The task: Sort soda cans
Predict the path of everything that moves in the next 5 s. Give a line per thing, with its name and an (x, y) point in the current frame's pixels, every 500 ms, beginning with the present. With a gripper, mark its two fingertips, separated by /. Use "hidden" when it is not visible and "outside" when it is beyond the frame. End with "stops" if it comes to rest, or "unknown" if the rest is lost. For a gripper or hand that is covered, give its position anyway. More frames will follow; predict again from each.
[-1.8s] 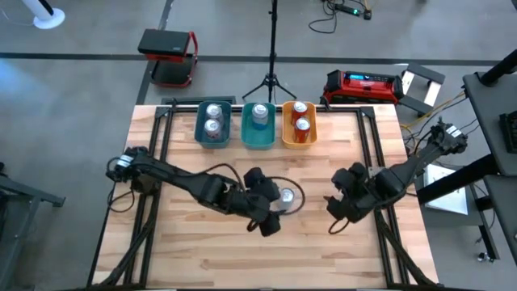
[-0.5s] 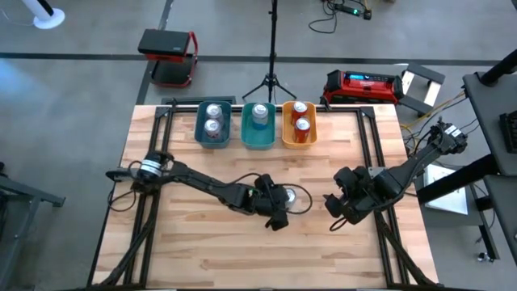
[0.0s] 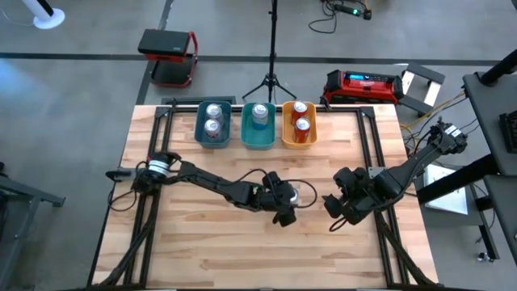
silver soda can: (290, 197) (290, 197) (273, 143) hidden hidden hidden hidden hidden (258, 130) stops
robot's left gripper: (290, 187)/(297, 203) (290, 187)/(297, 200) (272, 140)/(283, 152) (255, 115)/(268, 121) (255, 118)/(267, 124) (254, 121)/(267, 127) (251, 120)/(266, 126) (253, 108)/(269, 115) (256, 115)/(267, 131) (240, 143)/(246, 163) (237, 162)/(238, 183)
robot's right gripper: (323, 197)/(336, 183) (323, 197)/(336, 184) (323, 197)/(336, 185) (316, 199)/(330, 189) (311, 203)/(324, 193) (311, 203)/(324, 194) (310, 203)/(324, 194) (311, 204)/(323, 191) (304, 208)/(309, 187) (301, 172)/(310, 149) (318, 179)/(317, 156)

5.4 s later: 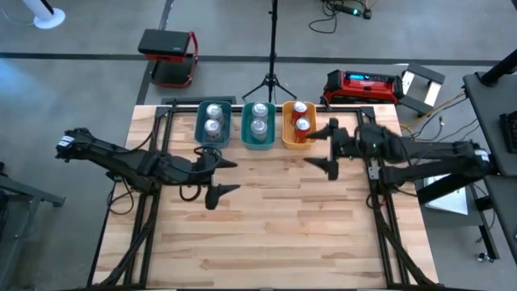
robot's left gripper: (237, 165)/(240, 185) (228, 160)/(230, 179) (218, 159)/(218, 177) (211, 159)/(211, 176) (205, 160)/(206, 177) (206, 165)/(204, 182) (207, 165)/(206, 182) stops
robot's right gripper: (303, 159)/(304, 138) (324, 167)/(323, 147) (328, 167)/(330, 147) (327, 174)/(329, 154) (326, 175)/(327, 155) stops

